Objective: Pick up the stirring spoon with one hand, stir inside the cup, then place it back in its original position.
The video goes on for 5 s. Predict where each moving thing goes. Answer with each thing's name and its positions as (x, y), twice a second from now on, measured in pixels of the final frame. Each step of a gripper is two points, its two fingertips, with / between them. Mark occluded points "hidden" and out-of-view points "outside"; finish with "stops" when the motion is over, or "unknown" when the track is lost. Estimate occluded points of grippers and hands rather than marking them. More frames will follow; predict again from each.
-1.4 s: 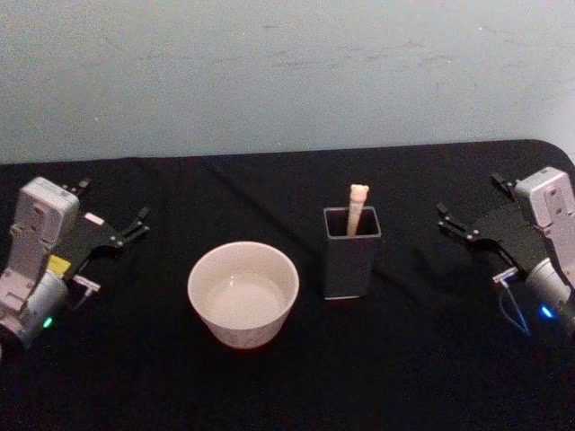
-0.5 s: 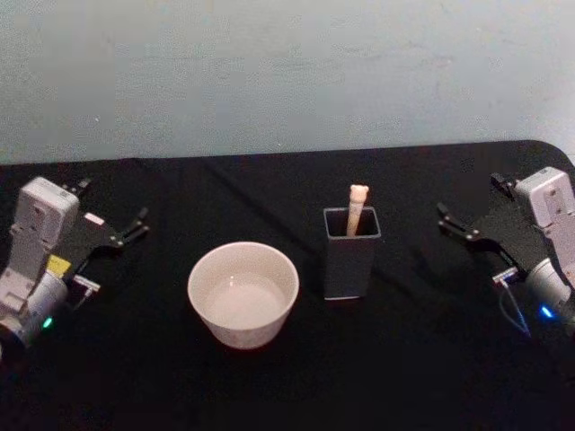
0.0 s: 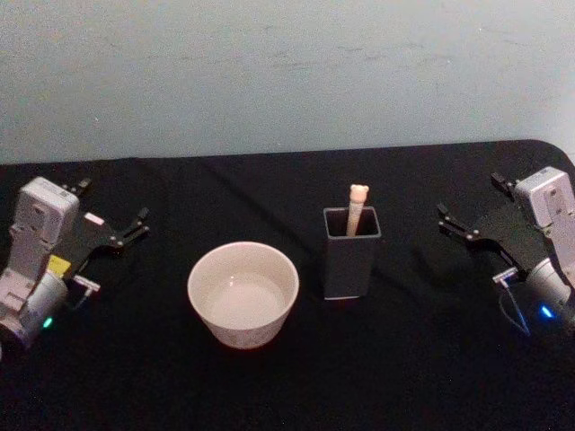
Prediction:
robot's right gripper: (444, 208)/(496, 179) (444, 208)/(496, 180) (444, 208)/(496, 180) (441, 206)/(493, 178) (417, 204)/(463, 176) (382, 222)/(419, 189) (353, 219)/(385, 184) (334, 214)/(364, 179) (326, 217)/(356, 181) (329, 215)/(361, 179) (330, 214)/(362, 179)

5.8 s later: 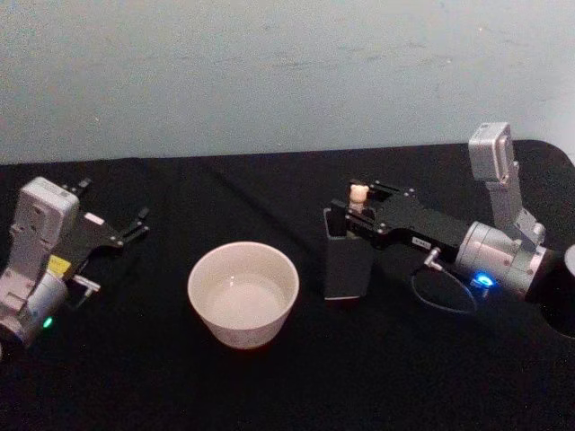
metal spoon with beige handle: (350, 235) (352, 221) (354, 208) (354, 191) (347, 163) (324, 162) (277, 200) (247, 230) (243, 250) (246, 252) (247, 267)
robot's right gripper: (336, 205)/(354, 186) (343, 200)/(351, 192) (344, 190)/(352, 182) (357, 148)/(365, 140) (372, 106)/(382, 97) (317, 113)/(325, 103) (256, 161)/(263, 150) (234, 200)/(241, 188) (231, 215)/(238, 203) (235, 220)/(242, 209) (261, 222)/(268, 211)

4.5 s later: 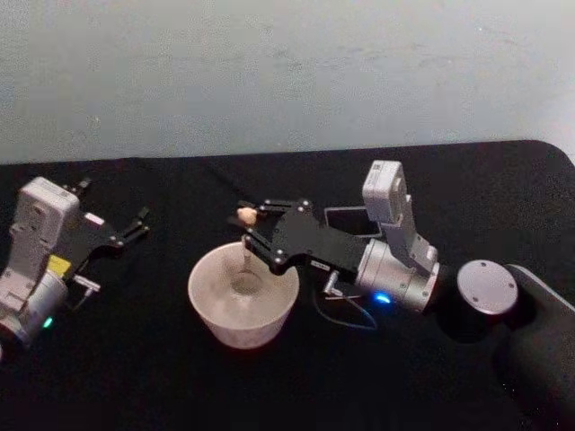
metal spoon with beige handle: (246, 252) (247, 267) (248, 282) (255, 277) (264, 268) (264, 270) (249, 283) (234, 270) (249, 256) (266, 263) (260, 275)
robot's right gripper: (235, 220)/(242, 209) (261, 222)/(268, 211) (245, 252)/(251, 240) (228, 240)/(234, 228) (247, 224)/(254, 212) (262, 238)/(269, 226) (237, 256)/(243, 244) (221, 237)/(227, 225) (236, 220)/(243, 209) (260, 229)/(267, 218) (250, 249)/(256, 238)

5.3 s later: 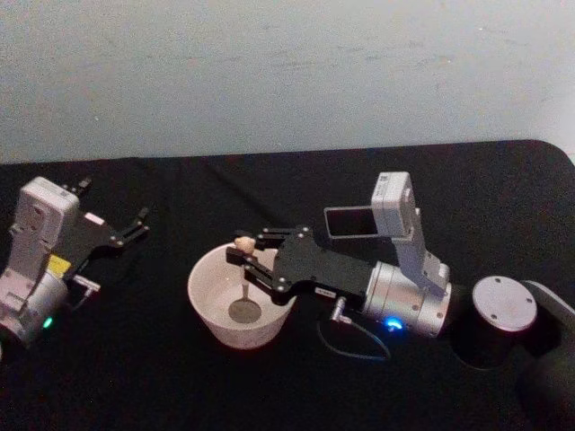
metal spoon with beige handle: (245, 281) (251, 269) (257, 256) (256, 256) (245, 274) (241, 276) (248, 255) (255, 233) (281, 180) (321, 148) (331, 166)
robot's right gripper: (233, 251)/(239, 239) (222, 235)/(229, 224) (240, 215)/(247, 205) (255, 222)/(262, 212) (244, 250)/(250, 239) (219, 244)/(226, 232) (232, 216)/(240, 205) (244, 204)/(251, 193) (276, 142)/(285, 132) (319, 108)/(329, 98) (352, 120)/(362, 110)

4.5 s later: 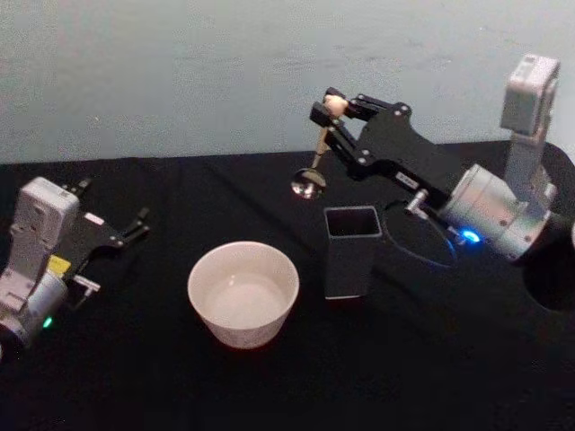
metal spoon with beige handle: (321, 148) (331, 166) (342, 183) (352, 201) (350, 218) (348, 235) (348, 236) (350, 234) (356, 235) stops
robot's right gripper: (319, 108)/(329, 98) (352, 120)/(362, 110) (355, 133)/(365, 124) (349, 163)/(359, 155) (345, 187)/(354, 180) (344, 200)/(353, 193) (345, 202)/(354, 196) (336, 207)/(359, 190) (328, 213)/(368, 184) (355, 148)/(401, 119) (405, 172)/(456, 154)

